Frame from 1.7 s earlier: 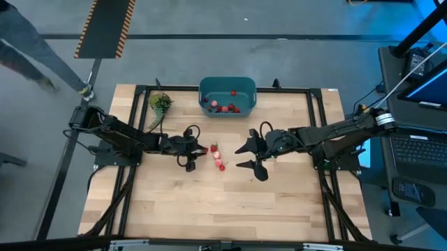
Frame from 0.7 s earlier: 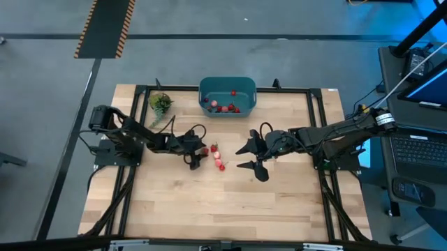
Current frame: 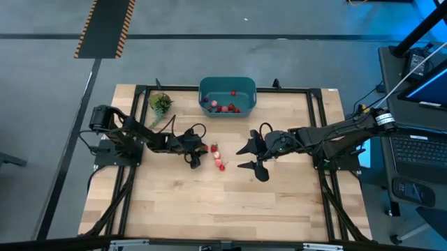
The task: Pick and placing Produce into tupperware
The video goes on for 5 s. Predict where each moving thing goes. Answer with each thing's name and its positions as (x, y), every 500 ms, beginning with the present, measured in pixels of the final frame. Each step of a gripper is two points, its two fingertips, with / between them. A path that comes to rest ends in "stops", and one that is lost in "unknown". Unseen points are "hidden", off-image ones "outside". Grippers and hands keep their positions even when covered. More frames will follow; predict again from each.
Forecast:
small dark red berry: (205, 149) (213, 127) (220, 106) (226, 89) hidden hidden hidden hidden (219, 110) stops
robot's left gripper: (206, 147)/(207, 152) (212, 141)/(213, 146) (224, 101)/(227, 107) (227, 91)/(229, 95) (230, 95)/(233, 99) (229, 99)/(232, 102) (223, 102)/(227, 104) (224, 103)/(229, 107) (225, 94)/(228, 100) (197, 100)/(198, 108) (190, 118)/(191, 125)
robot's right gripper: (238, 167)/(237, 155) (239, 165)/(238, 154) (244, 142)/(247, 129) (267, 112)/(272, 99) (269, 109)/(274, 97) (269, 110)/(274, 99) (269, 111)/(274, 99) (269, 112)/(275, 100) (269, 112)/(275, 101) (256, 124)/(259, 112) (233, 138)/(236, 128)

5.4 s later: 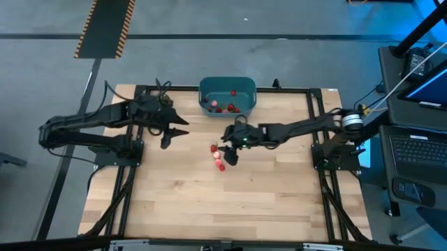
robot's right gripper: (218, 148)/(222, 139) (211, 148)/(217, 140) (211, 150)/(218, 144) (211, 150)/(218, 144) (209, 153)/(216, 146) (211, 153)/(216, 148) (209, 153)/(212, 148) (207, 138)/(209, 132) (221, 105)/(224, 99) (220, 100)/(224, 95) (217, 103)/(221, 100)

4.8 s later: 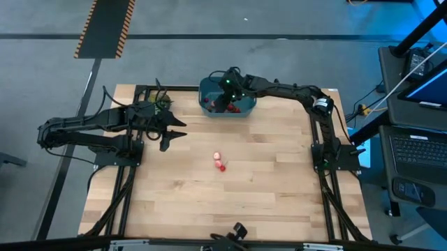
robot's right gripper: (218, 100)/(222, 97) (208, 109)/(212, 108) (207, 109)/(212, 108) (205, 111)/(211, 109) (206, 99)/(211, 96) (216, 97)/(221, 89) (247, 110)/(252, 102) (258, 135)/(262, 126) (246, 152)/(248, 144) (241, 153)/(244, 146) (239, 152)/(242, 145)

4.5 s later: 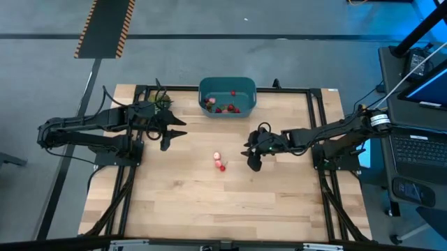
robot's right gripper: (242, 154)/(244, 146) (239, 152)/(242, 146) (230, 163)/(232, 156) (222, 169)/(223, 161) (223, 172)/(223, 164) (222, 173)/(222, 164) (223, 174)/(223, 162) (220, 173)/(220, 161) (221, 173)/(221, 163) (223, 173)/(223, 165) (224, 171)/(224, 167)

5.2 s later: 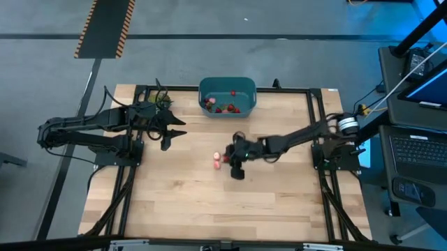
red cherry with stem: (226, 159) hidden hidden hidden hidden (214, 110) stops
robot's right gripper: (223, 163)/(223, 158) (219, 121)/(221, 116) (219, 98)/(222, 95) (214, 103)/(217, 100) (211, 108)/(215, 104) (215, 102)/(219, 97) (231, 117)/(233, 109) (247, 140)/(247, 131) (264, 152)/(264, 142) (253, 161)/(253, 153) (251, 161)/(251, 154)

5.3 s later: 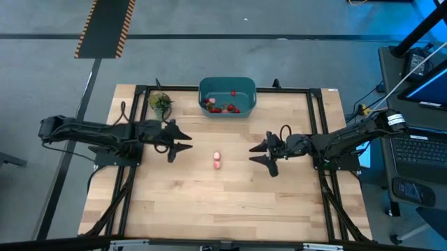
robot's left gripper: (191, 140)/(192, 146) (200, 152)/(200, 159) (208, 153)/(207, 161) (209, 149)/(208, 157) (208, 142)/(209, 152) (203, 133)/(205, 142) (201, 130)/(204, 139) (201, 130)/(203, 139) (200, 130)/(203, 139) (200, 131)/(202, 140) (201, 134)/(202, 138)
robot's right gripper: (249, 159)/(249, 152) (246, 154)/(246, 146) (236, 155)/(236, 146) (227, 154)/(228, 143) (224, 150)/(227, 141) (217, 156)/(218, 146) (217, 158)/(218, 148) (217, 162)/(218, 152) stops

